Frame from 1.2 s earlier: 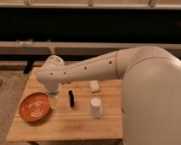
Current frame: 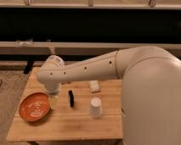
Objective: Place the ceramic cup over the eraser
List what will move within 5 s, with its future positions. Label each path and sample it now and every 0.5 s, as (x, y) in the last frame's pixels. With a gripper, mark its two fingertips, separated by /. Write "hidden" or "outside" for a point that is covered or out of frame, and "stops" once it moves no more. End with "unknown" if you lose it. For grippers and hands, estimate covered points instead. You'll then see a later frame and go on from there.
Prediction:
white ceramic cup: (96, 107) (96, 107) (96, 107) (96, 107) (96, 107) (96, 107) (96, 107) (96, 107) (96, 107) (95, 107) (92, 101)
robot's right gripper: (54, 108)/(52, 88) (54, 108)/(52, 88) (54, 108)/(52, 88) (54, 108)/(52, 88) (58, 111)/(56, 90) (77, 117)/(76, 95) (92, 112)/(94, 91) (95, 110)/(96, 92) (93, 113)/(95, 96) (93, 109)/(94, 102) (91, 99)/(91, 98)

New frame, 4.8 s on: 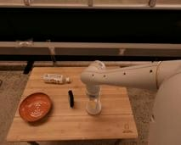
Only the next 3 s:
white ceramic cup: (94, 105) (88, 96) (80, 89) (75, 89) (72, 93) (70, 96) (70, 99)
robot's right gripper: (93, 103)/(93, 102) (87, 94)/(87, 93) (78, 88)/(78, 87) (72, 86)/(72, 85) (70, 91)/(69, 87) (69, 101)/(66, 87) (68, 106)/(64, 90)

